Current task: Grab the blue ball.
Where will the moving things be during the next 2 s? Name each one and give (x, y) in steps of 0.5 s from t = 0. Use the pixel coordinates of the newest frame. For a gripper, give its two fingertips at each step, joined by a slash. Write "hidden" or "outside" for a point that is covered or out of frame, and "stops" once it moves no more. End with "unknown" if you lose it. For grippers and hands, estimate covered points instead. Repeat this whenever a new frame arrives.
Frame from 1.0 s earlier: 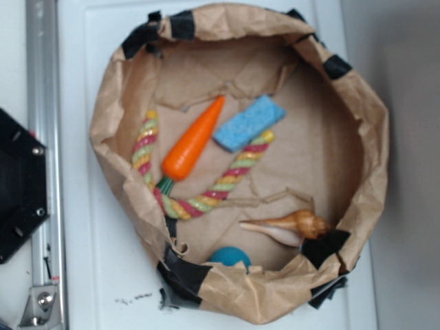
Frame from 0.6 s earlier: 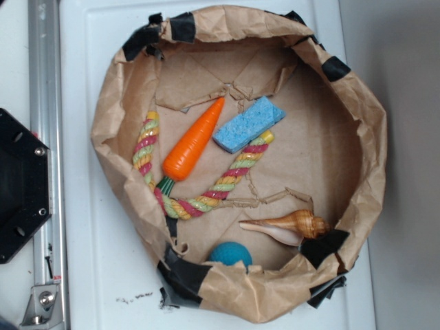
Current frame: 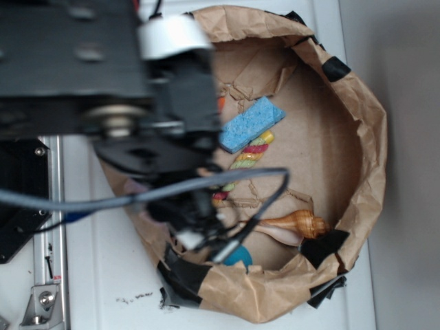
blue ball: (230, 262) (231, 262) (233, 262) (237, 252) (238, 205)
black robot gripper: (136, 189)/(184, 234) (202, 198)/(254, 225) (213, 244)/(260, 272) (219, 243)/(256, 262) (219, 187)/(258, 220)

